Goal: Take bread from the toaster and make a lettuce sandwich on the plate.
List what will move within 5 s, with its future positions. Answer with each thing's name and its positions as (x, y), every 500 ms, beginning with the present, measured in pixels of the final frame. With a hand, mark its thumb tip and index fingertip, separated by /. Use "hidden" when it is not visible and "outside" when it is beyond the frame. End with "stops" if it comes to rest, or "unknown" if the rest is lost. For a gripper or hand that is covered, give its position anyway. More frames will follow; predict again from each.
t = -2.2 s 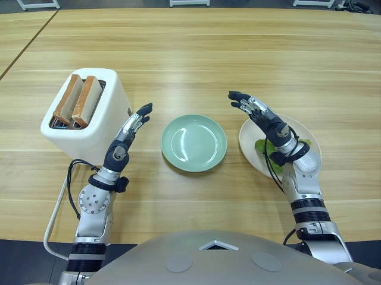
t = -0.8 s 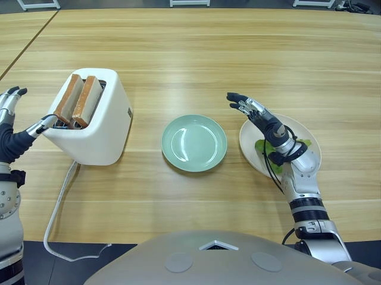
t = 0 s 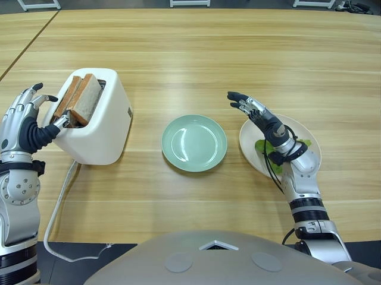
bread slice: (70, 100) (68, 100) (68, 100) (38, 74) (95, 72) (175, 107) (196, 134) (195, 142) stops
left robot hand: (68, 113)/(57, 100) (64, 116)/(53, 104) (61, 115)/(54, 105) outside (143, 76)/(142, 61) (174, 104)/(175, 92) (202, 143)/(206, 129) (201, 154)/(195, 116) (180, 153)/(175, 110) (171, 156)/(172, 117) (170, 155)/(171, 116)
right robot hand: (231, 105)/(227, 97) (231, 104)/(227, 96) (231, 104)/(227, 96) (231, 104)/(227, 97) (229, 104)/(225, 96) (225, 103)/(221, 95) (223, 102)/(219, 95) (261, 110)/(241, 85) (286, 138)/(266, 105) (281, 160)/(272, 133) (283, 152)/(276, 139)

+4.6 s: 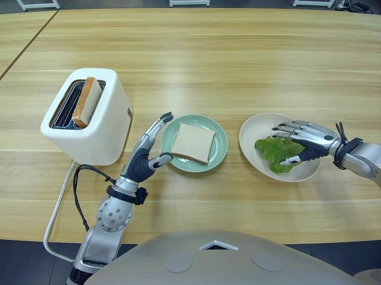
lettuce leaf: (282, 154) (280, 154) (282, 154) (263, 149) (243, 144) (224, 138) (210, 138) (195, 137) (189, 136) (185, 135) (181, 134)
white plate: (280, 147) (280, 147) (280, 147) (284, 150) (287, 153) (291, 156) stops
left robot hand: (172, 156)/(173, 117) (170, 154)/(170, 116) (168, 154)/(170, 115) (167, 152)/(168, 113) (165, 150)/(166, 112) (164, 148)/(165, 110) stops
right robot hand: (280, 163)/(272, 136) (284, 150)/(277, 140) (279, 160)/(268, 129) (261, 154)/(252, 130) (244, 147)/(236, 130) (227, 140)/(219, 130) (212, 144)/(202, 131) (197, 147)/(185, 133) (196, 147)/(182, 127) (198, 147)/(182, 120) (199, 146)/(183, 116)

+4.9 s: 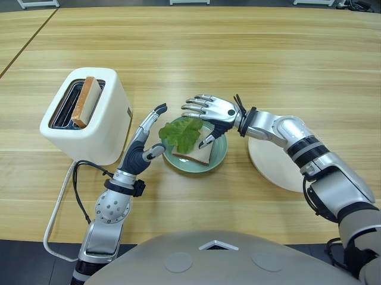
lettuce leaf: (182, 134) (181, 134) (181, 135) (182, 134) (185, 133) (188, 135) (192, 138) (195, 141) stops
left robot hand: (164, 147)/(166, 109) (164, 147)/(167, 109) (165, 148)/(167, 110) (166, 148)/(168, 110) (166, 148)/(168, 110) (164, 144)/(165, 100) (160, 139)/(160, 82) (156, 133)/(155, 65) (101, 116)/(71, 77) (79, 119)/(59, 100) (79, 117)/(65, 101)
right robot hand: (199, 146)/(182, 115) (199, 144)/(185, 120) (199, 143)/(188, 125) (199, 139)/(191, 127) (201, 131)/(193, 123) (208, 131)/(200, 117) (219, 135)/(211, 110) (231, 139)/(222, 102) (232, 140)/(225, 102) stops

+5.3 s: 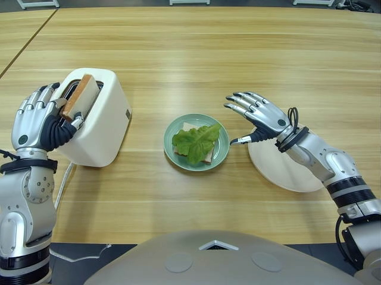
bread slice: (81, 99) (36, 51) (151, 75) (167, 94) (183, 112) (199, 131) (198, 131) (198, 131) (197, 132) stops
left robot hand: (79, 114)/(66, 102) (23, 58)/(7, 45) (138, 80)/(130, 62) (158, 103)/(154, 86) (177, 126)/(178, 109) (196, 149)/(202, 133) (192, 155)/(185, 116) (167, 148)/(156, 121) (172, 171)/(167, 150) (172, 167)/(166, 143) (172, 163)/(165, 135)
right robot hand: (230, 142)/(224, 105) (230, 142)/(223, 106) (227, 140)/(220, 103) (226, 139)/(219, 102) (225, 139)/(218, 102) (224, 138)/(217, 101) (220, 142)/(211, 106) (216, 159)/(199, 125) (219, 179)/(193, 145) (220, 184)/(194, 151) (223, 182)/(197, 148)

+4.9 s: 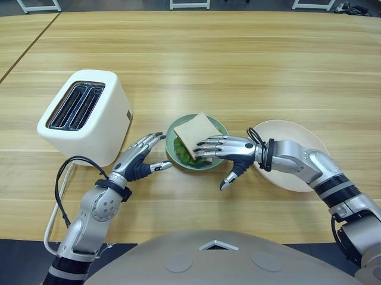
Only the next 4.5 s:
bread slice: (196, 142) (196, 142) (196, 142) (196, 142) (196, 137) (195, 133) (194, 121) (192, 108) (192, 103) (192, 104)
bread slice: (198, 135) (199, 133) (199, 133) (199, 132) (199, 128) (198, 124) (197, 112) (195, 99) (194, 94) (193, 95)
lettuce leaf: (196, 144) (196, 144) (196, 144) (196, 143) (196, 138) (196, 133) (194, 121) (192, 107) (191, 102) (191, 103)
green plate: (198, 142) (198, 142) (198, 142) (198, 141) (197, 137) (197, 132) (196, 120) (194, 106) (193, 102) (192, 103)
left robot hand: (172, 164)/(166, 137) (167, 163)/(163, 135) (155, 169)/(158, 162) (165, 177)/(168, 169) (171, 172)/(174, 164) (178, 166)/(180, 158) (180, 153)/(182, 145) (181, 138)/(183, 131) (158, 135)/(163, 119) (126, 140)/(135, 111)
right robot hand: (221, 188)/(195, 156) (227, 160)/(207, 127) (231, 155)/(227, 149) (231, 176)/(227, 170) (225, 173)/(220, 166) (218, 169)/(214, 162) (212, 156)/(208, 149) (205, 139)/(202, 133) (230, 130)/(215, 112) (266, 125)/(235, 92)

